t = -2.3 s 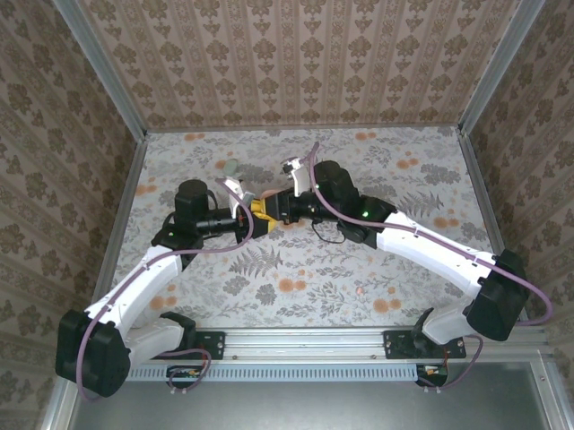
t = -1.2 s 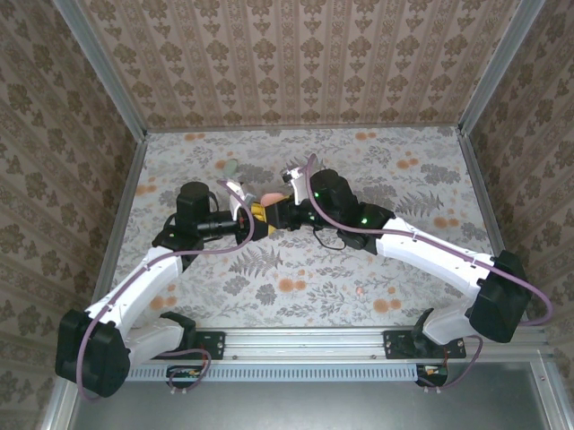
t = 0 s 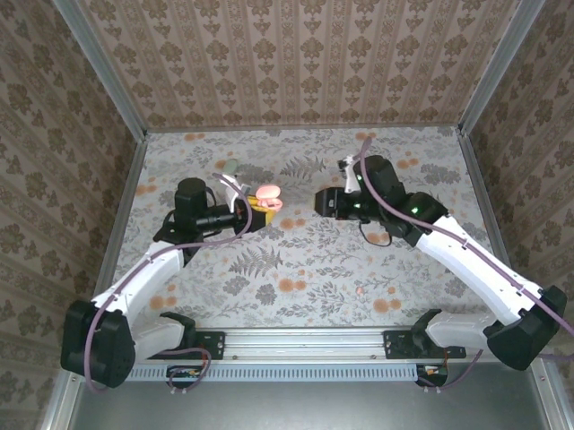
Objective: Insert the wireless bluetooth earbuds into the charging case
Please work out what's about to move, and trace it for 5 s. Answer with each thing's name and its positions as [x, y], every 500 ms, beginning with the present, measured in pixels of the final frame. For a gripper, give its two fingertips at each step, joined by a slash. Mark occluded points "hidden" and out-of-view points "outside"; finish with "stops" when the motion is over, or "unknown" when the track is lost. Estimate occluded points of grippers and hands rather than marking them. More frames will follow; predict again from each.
robot's right gripper: [315, 202]/[328, 202] [369, 272]/[381, 276] [358, 279]/[370, 283] [346, 284]/[359, 286] [334, 278]/[347, 278] [357, 285]/[368, 288] [349, 290]/[356, 292] [350, 296]/[355, 296] [356, 289]/[361, 290] [357, 287]/[364, 287] [359, 293]/[362, 293]

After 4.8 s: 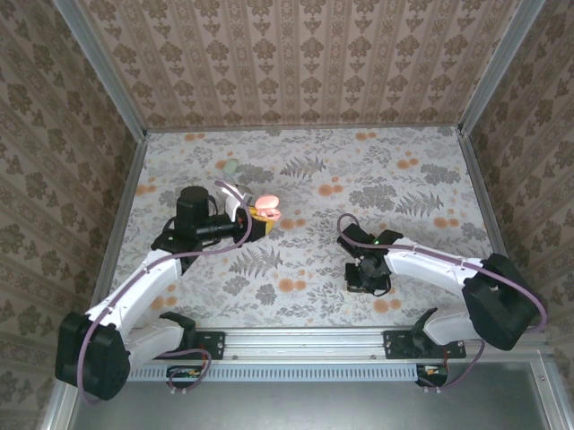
pink earbud: hidden [363, 290] hidden hidden hidden hidden hidden hidden [279, 217] [275, 216] [274, 217]
robot's right gripper: [355, 289]/[358, 290] [364, 288]/[366, 289] [365, 271]/[367, 271] [368, 261]/[373, 261] [358, 263]/[370, 265] [357, 268]/[365, 269] [357, 268]/[363, 269] [328, 229]/[332, 229] [283, 219]/[286, 218] [272, 216]/[275, 214] [276, 218]/[279, 216]

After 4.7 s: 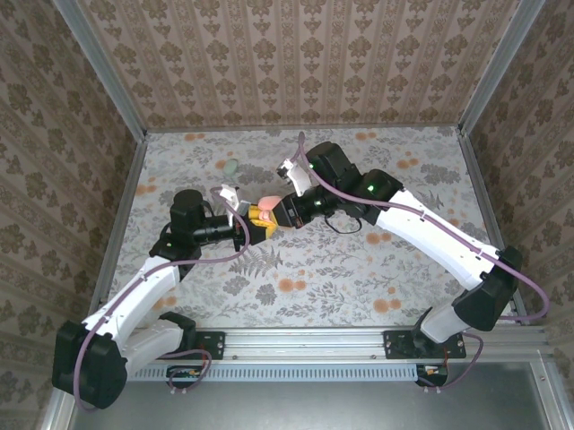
pink charging case: [271, 210] [272, 211] [272, 212] [272, 213] [273, 214] [273, 213] [273, 212] [273, 212] [276, 215] [280, 219] [280, 220]
pink earbud: [265, 215] [265, 217] [266, 218] [266, 219] [266, 219] [266, 219] [266, 218] [266, 218] [270, 221] [273, 225] hidden
pink earbud: [274, 216] [274, 218] [274, 218] [274, 219] [274, 219] hidden hidden hidden [283, 223] [285, 225] hidden
robot's left gripper: [272, 217]/[275, 225] [273, 218]/[275, 227] [274, 221]/[276, 229] [274, 222]/[276, 230] [274, 222]/[277, 230] [274, 221]/[276, 229] [274, 221]/[276, 229] [274, 220]/[276, 228] [277, 223]/[279, 231] stops
robot's right gripper: [273, 217]/[276, 215] [277, 217]/[280, 215] [275, 216]/[278, 214] [275, 217]/[279, 215] [275, 219]/[279, 216] [273, 220]/[280, 215] [272, 220]/[282, 214] [275, 218]/[286, 210] [281, 211]/[293, 203] [294, 193]/[302, 190] [282, 197]/[287, 196]

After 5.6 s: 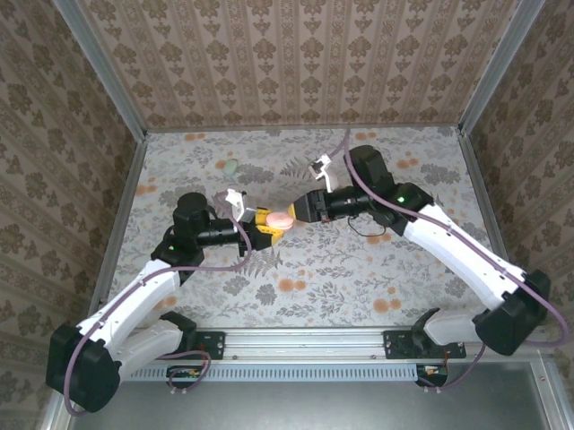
pink charging case: [280, 220] [277, 215] [276, 211] [277, 203] [287, 193] [297, 189] [301, 193] stops
robot's left gripper: [280, 222]/[282, 231] [278, 215]/[280, 225] [277, 211]/[281, 221] [273, 200]/[283, 228] [241, 195]/[263, 218] [206, 206]/[232, 207] [204, 210]/[230, 209] [201, 193]/[227, 191] [207, 170]/[229, 169] [218, 170]/[237, 169] [220, 168]/[241, 166]
robot's right gripper: [290, 212]/[297, 211] [286, 207]/[297, 211] [272, 207]/[280, 213] [272, 201]/[276, 205] [291, 187]/[295, 192] [298, 179]/[302, 184] [302, 183]/[310, 189] [320, 177]/[332, 183] [340, 196]/[354, 201] [346, 192]/[360, 196] [346, 191]/[361, 196]

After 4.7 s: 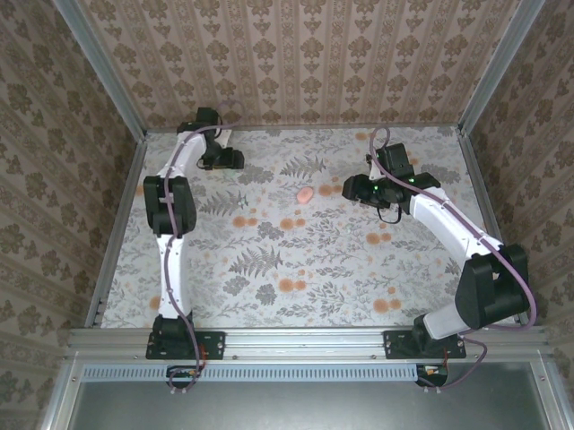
robot's left gripper: [222, 168]/[239, 168] [219, 170]/[242, 167] [225, 170]/[243, 167] [226, 174]/[242, 172] [230, 173]/[239, 172] [232, 180]/[241, 179] [230, 156]/[249, 150] [225, 166]/[243, 155] [229, 166]/[245, 156] [234, 170]/[245, 163] [245, 183]/[259, 180]
robot's right gripper: [346, 192]/[361, 196] [348, 189]/[362, 193] [353, 186]/[369, 190] [356, 186]/[371, 190] [357, 186]/[372, 190] [358, 186]/[373, 190] [360, 192]/[375, 197] [361, 196]/[375, 200] [362, 196]/[377, 200] [366, 195]/[381, 199] [364, 200]/[379, 204]

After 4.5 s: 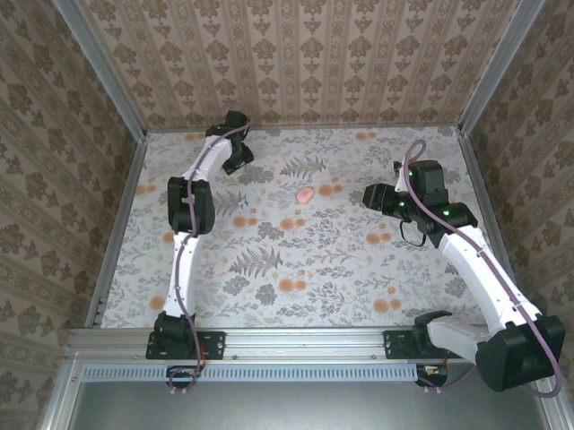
mint green charging case: [238, 168] hidden hidden hidden hidden [302, 226] [298, 216] [291, 201] [286, 193] [283, 190] [282, 188]
robot's left gripper: [234, 170]/[245, 163] [245, 183]/[258, 180] [274, 204]/[287, 206] [291, 219]/[298, 227] [296, 222]/[300, 231] [298, 223]/[301, 233] [296, 213]/[303, 231] [262, 194]/[274, 218] [278, 191]/[287, 214] [280, 186]/[287, 205] [280, 188]/[284, 198]
robot's right gripper: [366, 195]/[381, 199] [365, 200]/[379, 204] [353, 204]/[365, 210] [319, 218]/[330, 224] [301, 219]/[313, 226] [295, 222]/[307, 228] [297, 221]/[301, 224] [297, 197]/[299, 201] [287, 185]/[288, 189] stops

